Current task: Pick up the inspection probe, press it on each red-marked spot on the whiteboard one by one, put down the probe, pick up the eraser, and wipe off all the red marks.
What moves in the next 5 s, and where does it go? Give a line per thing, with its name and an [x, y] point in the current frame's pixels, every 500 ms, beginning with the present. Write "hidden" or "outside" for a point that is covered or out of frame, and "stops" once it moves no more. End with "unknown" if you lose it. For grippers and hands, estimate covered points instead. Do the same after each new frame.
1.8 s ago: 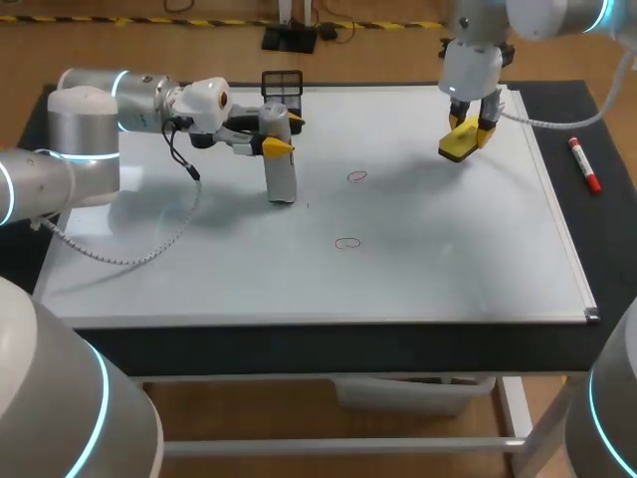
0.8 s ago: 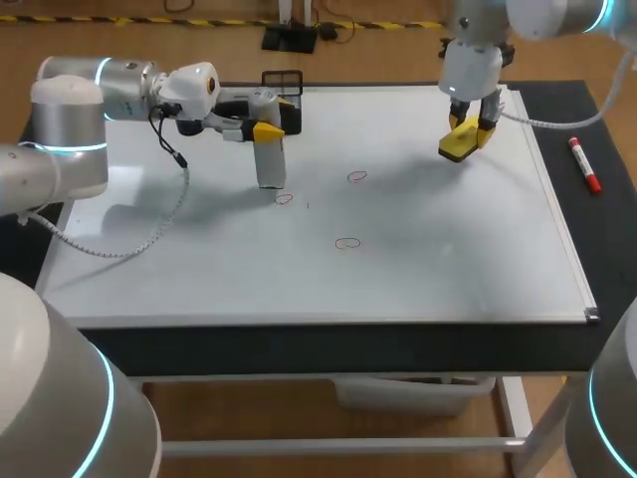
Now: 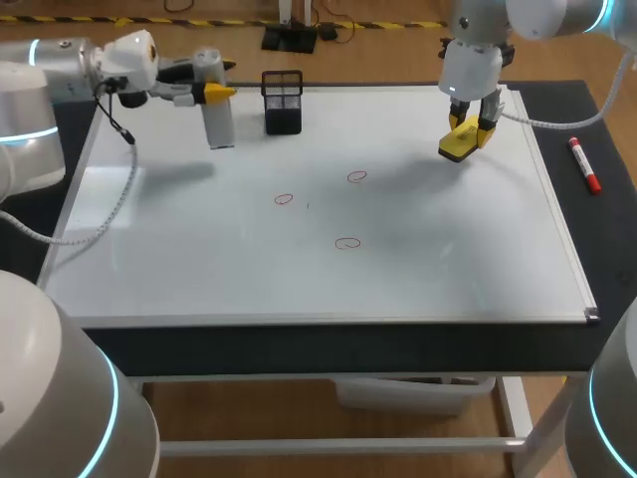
grey cylindrical inspection probe: [215, 99] [189, 90] [173, 85] stops
yellow whiteboard eraser: [464, 138] [464, 138] [464, 138] [456, 139] [424, 141] [381, 150] [336, 166] [304, 177] [279, 185] [269, 189] [277, 190]
robot's left gripper: [226, 73] [192, 57] [181, 56] stops
robot's right gripper: [472, 135] [472, 135] [472, 135] [469, 135] [439, 137] [390, 142] [341, 165] [307, 174] [282, 182] [270, 185] [273, 190]

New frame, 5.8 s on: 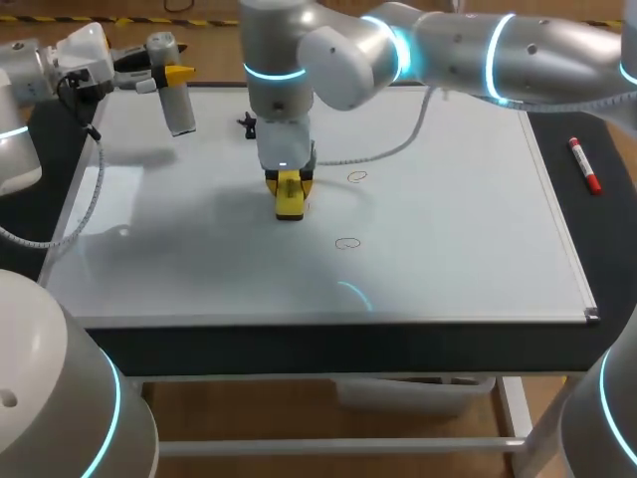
grey cylindrical inspection probe: [171, 85] [171, 85] [171, 85] [171, 85] [171, 85] [171, 85] [171, 85] [171, 85] [180, 89] [214, 96] [250, 104]
yellow whiteboard eraser: [290, 193] [300, 190] [317, 173] [348, 156] [403, 147] [448, 150] [479, 156] [489, 158] stops
robot's left gripper: [181, 56] [181, 56] [181, 56] [181, 56] [181, 56] [181, 56] [181, 56] [181, 56] [184, 58] [224, 69] [266, 78]
robot's right gripper: [293, 189] [303, 189] [318, 169] [351, 149] [409, 140] [456, 146] [490, 153] [498, 154] stops

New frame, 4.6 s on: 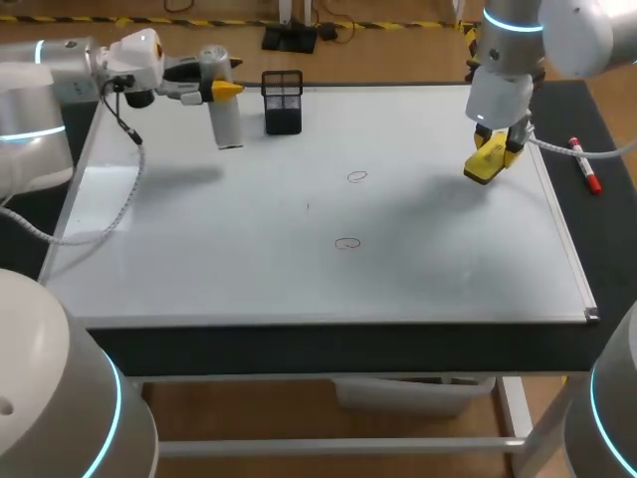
grey cylindrical inspection probe: [222, 98] [256, 105] [291, 113] [325, 121] [337, 124] [349, 128] [357, 131] stops
robot's left gripper: [232, 71] [276, 81] [315, 91] [341, 97] [363, 102] [373, 107] [375, 110] stops

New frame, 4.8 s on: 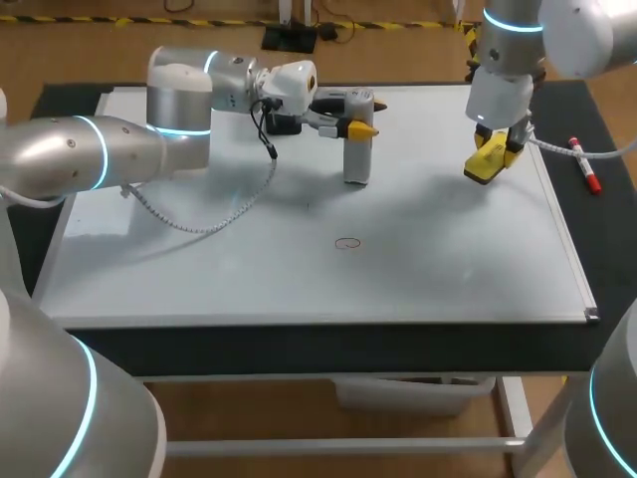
grey cylindrical inspection probe: [358, 136] [355, 129] [314, 110] [277, 106] [243, 111] [215, 115] stops
yellow whiteboard eraser: [490, 158] [490, 158] [490, 158] [490, 158] [490, 158] [485, 158] [463, 159] [424, 161] [381, 160] [357, 164] [349, 168]
robot's left gripper: [376, 115] [373, 108] [334, 83] [282, 76] [245, 84] [226, 88] stops
robot's right gripper: [499, 155] [499, 155] [499, 155] [499, 155] [499, 155] [499, 155] [484, 154] [433, 155] [386, 157] [357, 158] [352, 165]

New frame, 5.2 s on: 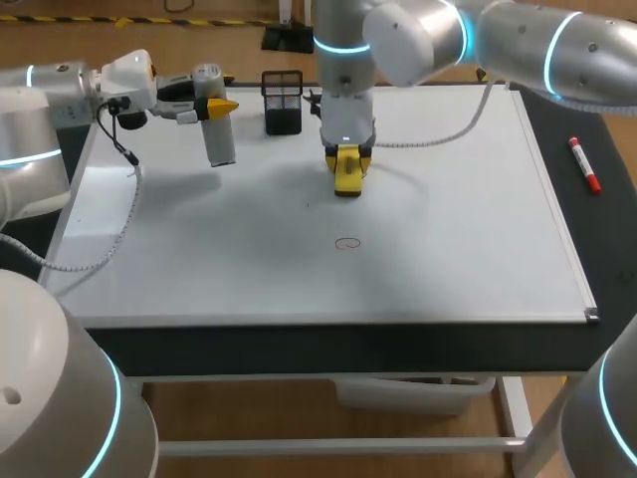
yellow whiteboard eraser: [348, 169] [350, 170] [366, 170] [380, 170] [378, 168] [368, 168] [357, 168] [366, 167] [381, 165] [404, 160] [444, 159]
robot's right gripper: [352, 166] [354, 167] [370, 167] [387, 168] [378, 154] [358, 160] [358, 166] [370, 165] [384, 164] [406, 155] [451, 152]

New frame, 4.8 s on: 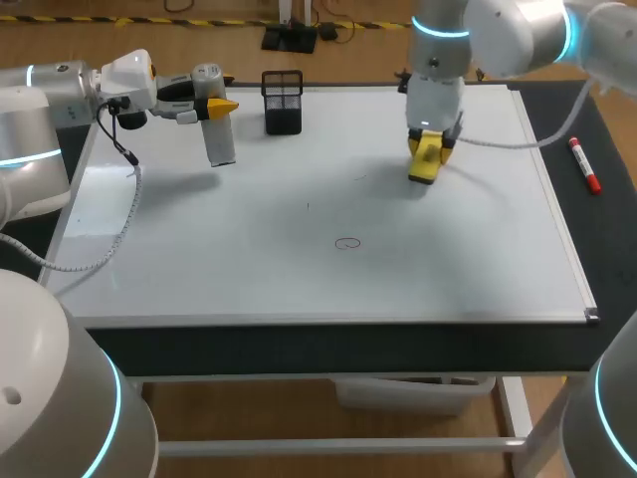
grey cylindrical inspection probe: [215, 116] [215, 116] [215, 116] [216, 116] [217, 116] [242, 136] [266, 156] [290, 178] [315, 189] [336, 190] [345, 193]
yellow whiteboard eraser: [427, 157] [469, 161] [495, 164] [501, 165] stops
robot's left gripper: [226, 88] [226, 88] [226, 88] [226, 88] [228, 90] [253, 110] [280, 131] [308, 152] [332, 166] [356, 167] [364, 171]
robot's right gripper: [431, 154] [478, 154] [504, 162] stops

